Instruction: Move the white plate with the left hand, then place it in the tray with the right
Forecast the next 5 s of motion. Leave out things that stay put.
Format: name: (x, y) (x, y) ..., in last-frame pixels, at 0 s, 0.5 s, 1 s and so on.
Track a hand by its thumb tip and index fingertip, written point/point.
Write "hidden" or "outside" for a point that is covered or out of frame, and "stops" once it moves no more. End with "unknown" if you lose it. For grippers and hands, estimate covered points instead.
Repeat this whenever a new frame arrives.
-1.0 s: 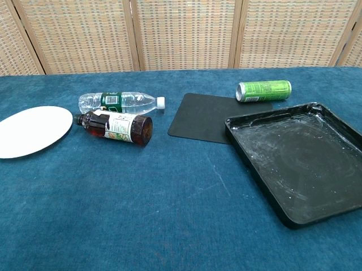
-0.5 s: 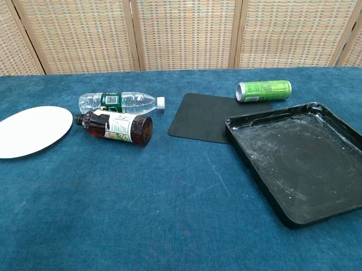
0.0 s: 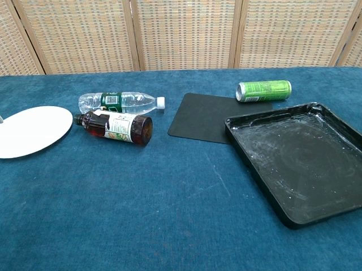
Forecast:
white plate: (29, 132) (29, 132) (31, 130) (32, 124) (34, 109) (45, 77) (96, 82) (145, 150) (165, 185) (165, 193) (165, 195)
left robot hand: (0, 161)/(3, 122) (8, 163)/(10, 136) (15, 158)/(16, 136) (16, 145)/(16, 134) (12, 119)/(10, 117) (14, 78)/(12, 74) (53, 81)/(53, 76) (100, 148)/(102, 145) (112, 185)/(148, 147) (69, 157)/(115, 87) outside

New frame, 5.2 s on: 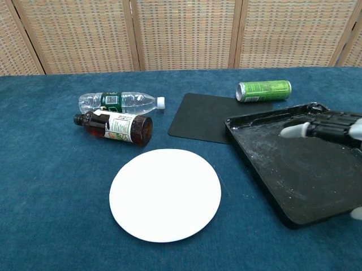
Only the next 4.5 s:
white plate: (165, 195) (165, 195) (165, 195) (164, 194) (156, 186) (155, 182) (185, 164) (257, 119) (299, 104) (305, 130)
right robot hand: (351, 214)/(281, 134) (257, 244)/(201, 199) (222, 241)/(177, 212) (205, 233)/(165, 209) (187, 213)/(164, 200) (181, 192)/(175, 193) (207, 145)/(203, 150) (277, 83)/(270, 87) (322, 75)/(315, 80) (348, 106)/(326, 86)

